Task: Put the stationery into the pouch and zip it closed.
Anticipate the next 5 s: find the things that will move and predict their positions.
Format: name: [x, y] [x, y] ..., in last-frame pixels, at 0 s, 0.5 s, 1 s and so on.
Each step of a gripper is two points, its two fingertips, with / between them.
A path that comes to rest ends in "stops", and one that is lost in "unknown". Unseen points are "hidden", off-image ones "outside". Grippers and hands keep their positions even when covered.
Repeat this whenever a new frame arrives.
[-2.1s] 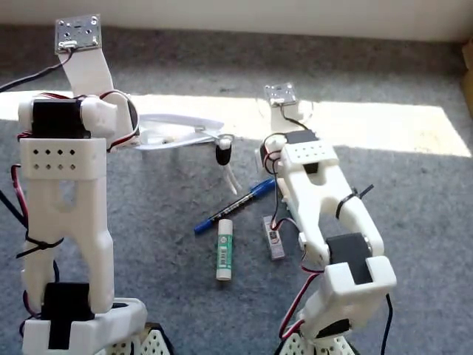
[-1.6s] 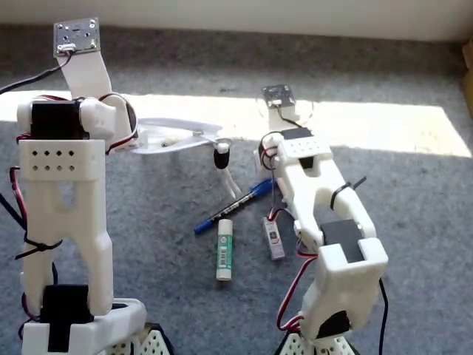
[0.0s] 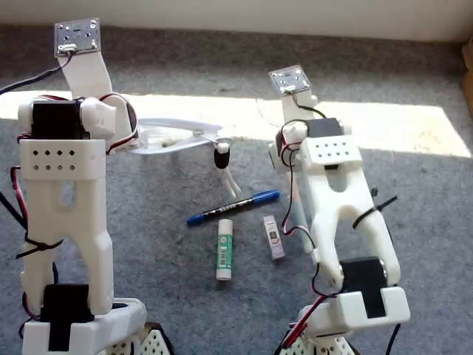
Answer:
white pen: [298, 210] [289, 177] [272, 172] [243, 178] [214, 166] [193, 134] [180, 120] [172, 120] [171, 135] [174, 141] [171, 141]
right gripper: [284, 177]/[294, 175] [273, 143]/[285, 139] [251, 136]/[267, 132] [219, 146]/[234, 139] [188, 133]/[205, 126] [174, 101]/[191, 94] [166, 85]/[185, 79] [157, 89]/[174, 82] [148, 115]/[162, 103] [147, 128]/[162, 112] [151, 131]/[167, 112]

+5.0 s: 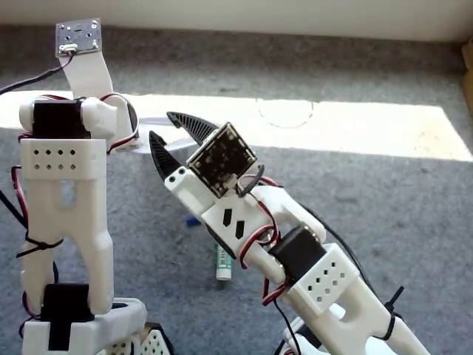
right gripper: [151, 131]/[167, 112] [181, 115]/[200, 99] [223, 150]/[243, 138] [258, 187]/[280, 178] [263, 222]/[286, 215] [261, 228]/[283, 220] [260, 228]/[282, 220] [259, 230]/[280, 223] [259, 232]/[279, 225] [260, 232]/[277, 226] [260, 230]/[274, 225]

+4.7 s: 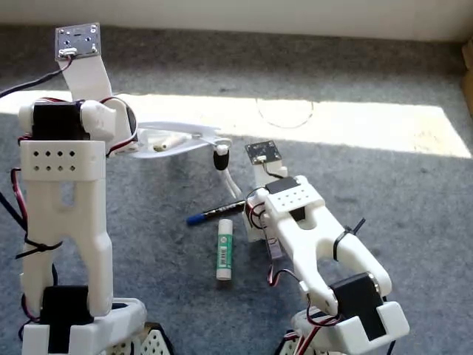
translucent zipper pouch: [170, 141] [170, 141] [170, 141] [170, 141] [170, 141] [170, 141] [170, 141] [170, 141] [171, 143] [173, 143] [180, 149]
small pencil lead case: [271, 238] [271, 238] [267, 239] [263, 222] [251, 196] [200, 159] [179, 144] [162, 139] [159, 142] [167, 136] [176, 149]
right gripper: [260, 231]/[276, 226] [260, 229]/[273, 225] [259, 229]/[271, 225] [252, 210]/[266, 206] [236, 190]/[253, 183] [185, 158]/[205, 149] [166, 142]/[185, 130] [149, 136]/[166, 122] [144, 138]/[160, 124] [152, 129]/[168, 117] [160, 142]/[176, 129]

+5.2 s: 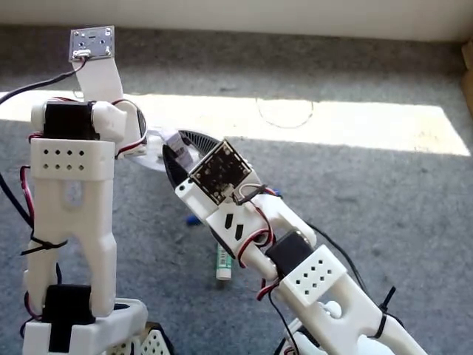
translucent zipper pouch: [180, 150] [180, 152] [180, 151] [180, 149] [179, 146] [181, 146] [179, 144] [173, 143] [165, 141] [160, 141] [160, 141]
white pen: hidden [174, 150] [174, 149] [174, 147] hidden hidden [171, 143] [169, 142] [162, 141] stops
left gripper: [135, 149]/[131, 150] [135, 149]/[131, 150] [135, 149]/[131, 150] [135, 149]/[131, 150] [134, 149]/[129, 150] [137, 149]/[133, 150] [134, 149]/[130, 150] [129, 148]/[125, 149] [118, 147]/[114, 148] [113, 146]/[109, 147] [113, 147]/[109, 148]
right gripper: [164, 145]/[179, 131] [169, 150]/[186, 137] [171, 151]/[187, 136] [173, 152]/[188, 136] [177, 155]/[190, 139] [180, 158]/[201, 139] [189, 159]/[223, 131] [207, 168]/[246, 143] [226, 181]/[266, 170] [239, 191]/[277, 194] [249, 192]/[282, 204]

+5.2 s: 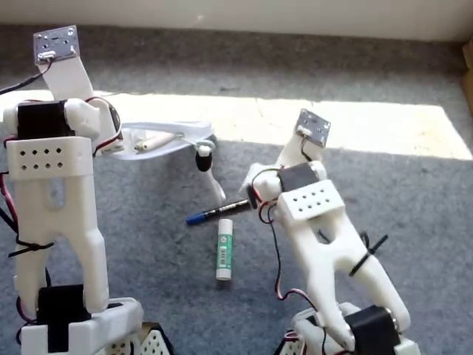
blue and black marker: [234, 208] [234, 208] [234, 208] [234, 208] [241, 200] [241, 201] [242, 201] [242, 201] [245, 188] [246, 165] [250, 146]
green and white glue stick: [225, 250] [225, 250] [225, 250] [225, 250] [225, 250] [225, 250] [225, 250] [225, 250] [231, 256] stops
right gripper: [253, 190]/[283, 205] [262, 186]/[285, 205] [263, 189]/[282, 208] [263, 190]/[274, 209] [272, 184]/[279, 200] [273, 184]/[280, 198] [274, 184]/[281, 197] [276, 183]/[282, 195] [272, 162]/[279, 173] [270, 134]/[280, 145] [271, 106]/[284, 115]

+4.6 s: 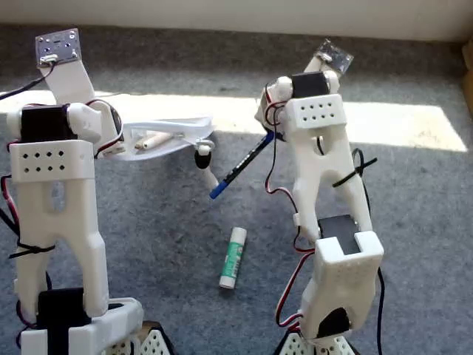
translucent zipper pouch: [160, 140] [162, 138] [172, 132] [185, 129] stops
white pen: [159, 141] [161, 139] [170, 134] [179, 136] [180, 137] hidden hidden hidden hidden hidden hidden
blue and black marker: [246, 160] [250, 142] [253, 118] [264, 90] [237, 88] [185, 92] [171, 82] [187, 101] [204, 118] [220, 127] [218, 140]
left gripper: [114, 149]/[109, 150] [116, 147]/[111, 148] [127, 138]/[123, 139] [139, 135]/[135, 135] [139, 131]/[135, 132] [137, 126]/[133, 127] stops
right gripper: [270, 128]/[281, 138] [270, 100]/[283, 107] [266, 65]/[281, 69] [270, 36]/[290, 36] [231, 38]/[254, 32] [164, 45]/[187, 33] [150, 36]/[173, 23] [167, 55]/[190, 42] [185, 73]/[210, 59] [202, 82]/[230, 68] [196, 94]/[221, 82]

